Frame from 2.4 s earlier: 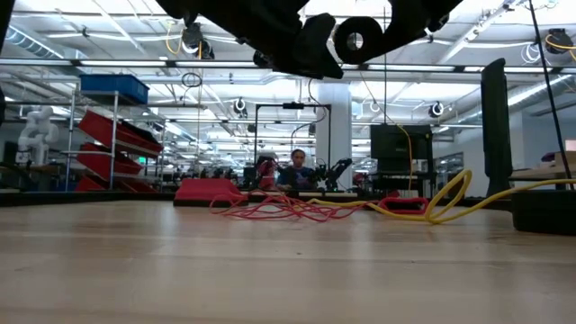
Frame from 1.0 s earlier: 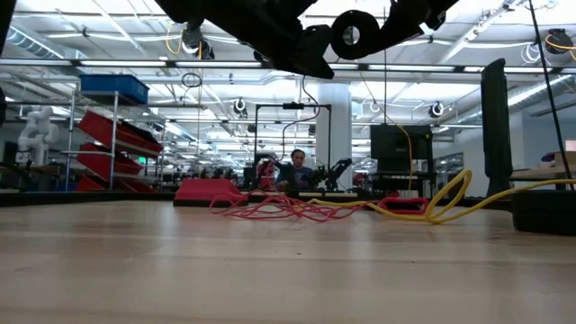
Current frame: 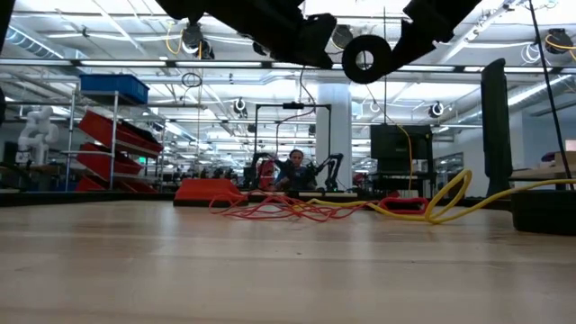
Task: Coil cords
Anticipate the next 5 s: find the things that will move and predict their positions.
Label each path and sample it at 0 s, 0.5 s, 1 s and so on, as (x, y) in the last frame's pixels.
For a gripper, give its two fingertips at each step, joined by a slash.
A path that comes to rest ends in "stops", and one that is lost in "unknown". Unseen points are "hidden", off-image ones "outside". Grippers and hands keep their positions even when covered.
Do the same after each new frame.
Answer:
black spool: (366, 59) (350, 54) (343, 54) (374, 74) (379, 67) (377, 53) (376, 48) (374, 57) (383, 67) (395, 49) (405, 16)
robot's left gripper: (329, 64)/(329, 64) (353, 43)/(353, 43) (327, 113)/(327, 113) (303, 109)/(303, 109) (307, 22)/(307, 22) (323, 31)/(323, 31) (320, 48)/(328, 48) outside (282, 37)/(293, 32) (304, 50)/(314, 38) (311, 36)/(318, 17)
robot's right gripper: (384, 71)/(384, 71) (367, 85)/(367, 85) (352, 59)/(352, 59) (393, 84)/(393, 84) (401, 81)/(401, 81) (396, 72)/(396, 72) (381, 70)/(381, 70) (385, 105)/(385, 105) (381, 84)/(381, 84) (397, 101)/(397, 101) (393, 58)/(393, 58)

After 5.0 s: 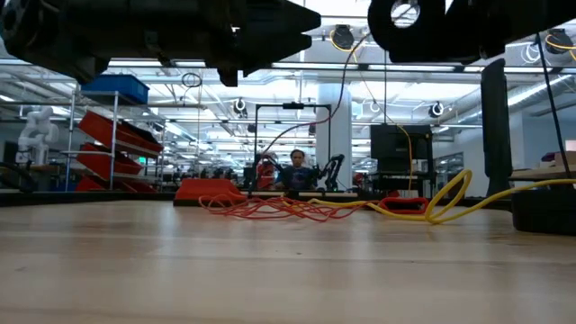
black spool: (405, 16) hidden hidden hidden hidden hidden (343, 7) (329, 37) (320, 62) (322, 66) (329, 64)
robot's left gripper: (311, 36)/(318, 17) (313, 25)/outside (307, 55)/(308, 37) (301, 45)/(301, 33) (309, 15)/(315, 0) (309, 15)/outside (289, 57)/(298, 59) (300, 84)/(307, 90) (305, 90)/(308, 86) (296, 82)/(297, 77) (289, 77)/(287, 72)
robot's right gripper: (393, 58)/(393, 58) (390, 15)/(390, 15) outside outside outside outside outside (318, 64)/(318, 64) (311, 81)/(311, 81) (312, 95)/(312, 95) (322, 88)/(322, 88)

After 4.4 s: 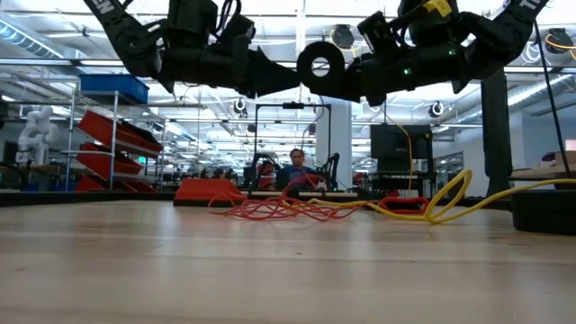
black spool: (320, 67) (328, 65) (333, 59) (338, 54) (337, 50) (337, 48) (335, 57) (327, 56) (320, 55) (314, 53) (313, 49)
robot's left gripper: (299, 83)/(300, 78) (287, 84)/(286, 80) (299, 44)/(297, 38) (316, 47)/(315, 40) (317, 45)/(317, 41) (320, 42)/(320, 40) (325, 48)/(326, 47) (325, 49)/(325, 49) (319, 38)/(319, 38) (304, 42)/(304, 42) (305, 37)/(305, 37)
robot's right gripper: (311, 88)/(311, 88) (319, 89)/(319, 89) (326, 87)/(326, 87) (324, 79)/(324, 79) (323, 75)/(323, 75) (322, 73)/(322, 73) (320, 83)/(320, 83) (320, 85)/(320, 85) (325, 98)/(327, 95) (319, 94)/(321, 94) (309, 105)/(311, 105)

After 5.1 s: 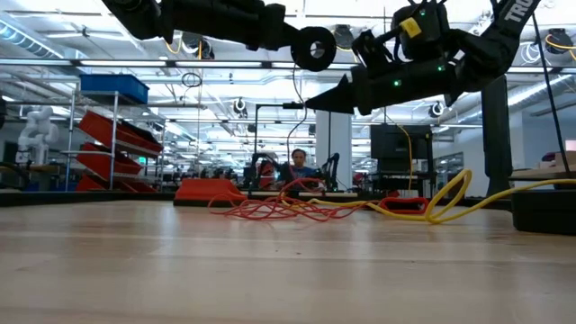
black spool: (313, 49) (313, 49) (313, 56) (314, 54) (316, 49) (320, 38) stops
robot's left gripper: (305, 37)/(305, 37) (305, 37)/(305, 37) (305, 44)/(305, 44) (305, 41)/(305, 41) (307, 36)/(307, 36) (311, 25)/(311, 25) (311, 26)/(311, 26) (311, 32)/(311, 32) stops
robot's right gripper: (308, 104)/(309, 104) (305, 115)/(307, 116) (317, 149)/(318, 149) (310, 125)/(311, 127) (309, 118)/(310, 120) (308, 115)/(310, 117) (311, 121)/(313, 122) (322, 147)/(323, 147) (312, 126)/(313, 128) (313, 127)/(313, 129) (311, 118)/(311, 124)

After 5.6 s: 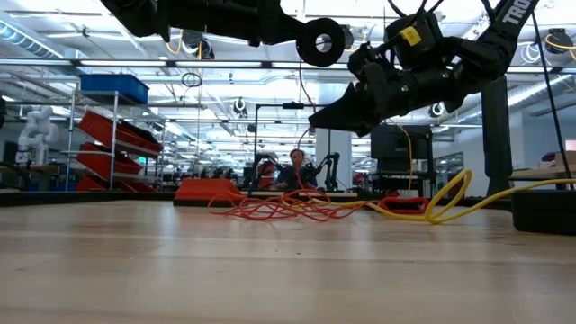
black spool: (320, 42) (314, 71) (292, 105) (300, 100) (308, 95) (317, 82) (323, 67) (322, 48) (317, 33) (306, 30) (289, 53)
red cord: (289, 197) (289, 199) (288, 201) (286, 200) (284, 200) (280, 199) stops
robot's left gripper: (311, 31)/(311, 31) (308, 56)/(308, 56) (290, 89)/(290, 89) (288, 98)/(288, 98) (306, 86)/(306, 86) (306, 72)/(306, 72) (312, 58)/(312, 58) (314, 43)/(314, 43) (307, 25)/(307, 25) (298, 22)/(298, 22) (284, 48)/(284, 48)
robot's right gripper: (310, 120)/(311, 122) (317, 136)/(317, 136) (316, 133)/(316, 133) (307, 104)/(307, 104) (300, 91)/(300, 91) (307, 84)/(307, 84) (301, 105)/(302, 105) (301, 105)/(302, 105) (299, 106)/(300, 106) (299, 112)/(301, 112) (304, 122)/(304, 122)

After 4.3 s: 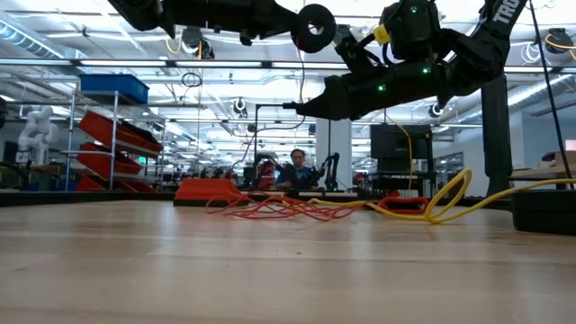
black spool: (313, 28) (296, 34) (278, 80) (286, 102) (293, 123) (308, 103) (317, 91) (321, 68) (320, 60) (311, 64) (293, 66)
red cord: (275, 196) (276, 197) (277, 200) (278, 201) (279, 202) (278, 200) (279, 199) (284, 197) stops
robot's left gripper: (304, 22)/(304, 22) (290, 26)/(290, 26) (277, 68)/(277, 68) (276, 111)/(276, 111) (292, 109)/(292, 109) (304, 91)/(304, 91) (311, 78)/(311, 78) (311, 59)/(311, 59) (312, 52)/(312, 52) (302, 54)/(302, 54) (286, 57)/(286, 57)
robot's right gripper: (299, 111)/(301, 111) (303, 120)/(303, 120) (303, 124)/(303, 124) (303, 123)/(303, 123) (300, 112)/(300, 112) (300, 106)/(300, 106) (302, 98)/(302, 98) (301, 98)/(302, 98) (300, 102)/(301, 102) (300, 116)/(301, 116) (298, 116)/(300, 116)

